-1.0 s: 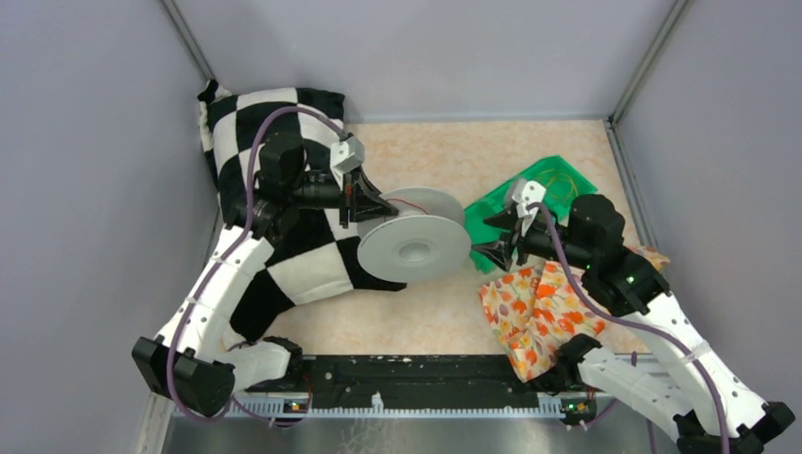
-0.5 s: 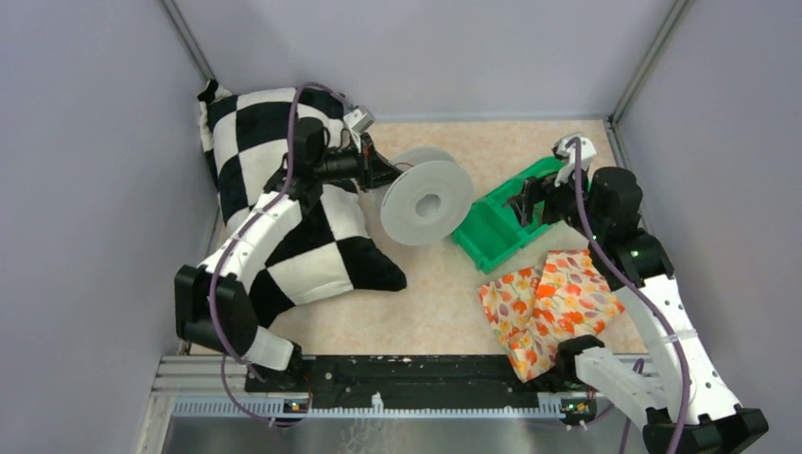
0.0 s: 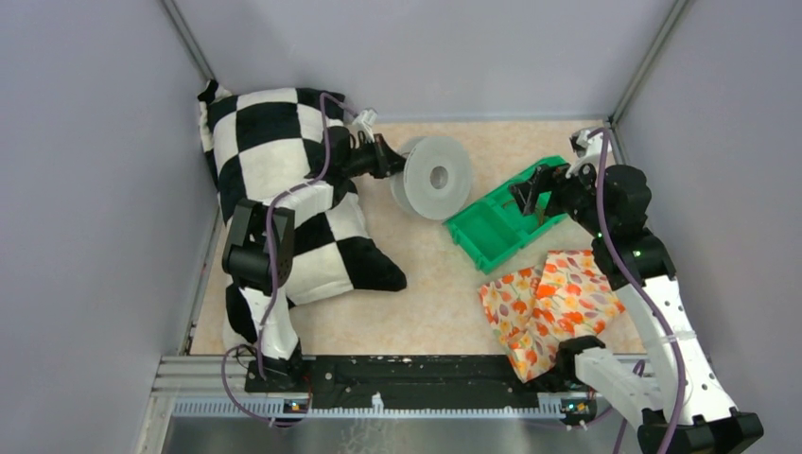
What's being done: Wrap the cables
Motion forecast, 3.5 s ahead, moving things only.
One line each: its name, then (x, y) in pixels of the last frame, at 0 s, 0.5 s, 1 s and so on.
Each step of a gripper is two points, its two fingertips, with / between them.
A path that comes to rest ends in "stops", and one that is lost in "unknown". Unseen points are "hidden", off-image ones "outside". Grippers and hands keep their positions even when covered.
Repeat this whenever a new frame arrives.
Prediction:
grey cable spool: (432, 177) (434, 165) (435, 161) (436, 165) (441, 176) stops
robot's left gripper: (412, 163)/(412, 163) (413, 157)/(413, 157) (413, 152)/(414, 152) (406, 157)/(414, 155) (383, 163)/(398, 160) (362, 151)/(381, 152) (316, 183)/(349, 184) (288, 210)/(326, 209)
robot's right gripper: (511, 184)/(545, 177) (511, 194)/(543, 187) (511, 197)/(543, 191) (508, 198)/(540, 192) (503, 199)/(535, 195) (522, 181)/(560, 186) (532, 194)/(571, 205) (539, 204)/(578, 216)

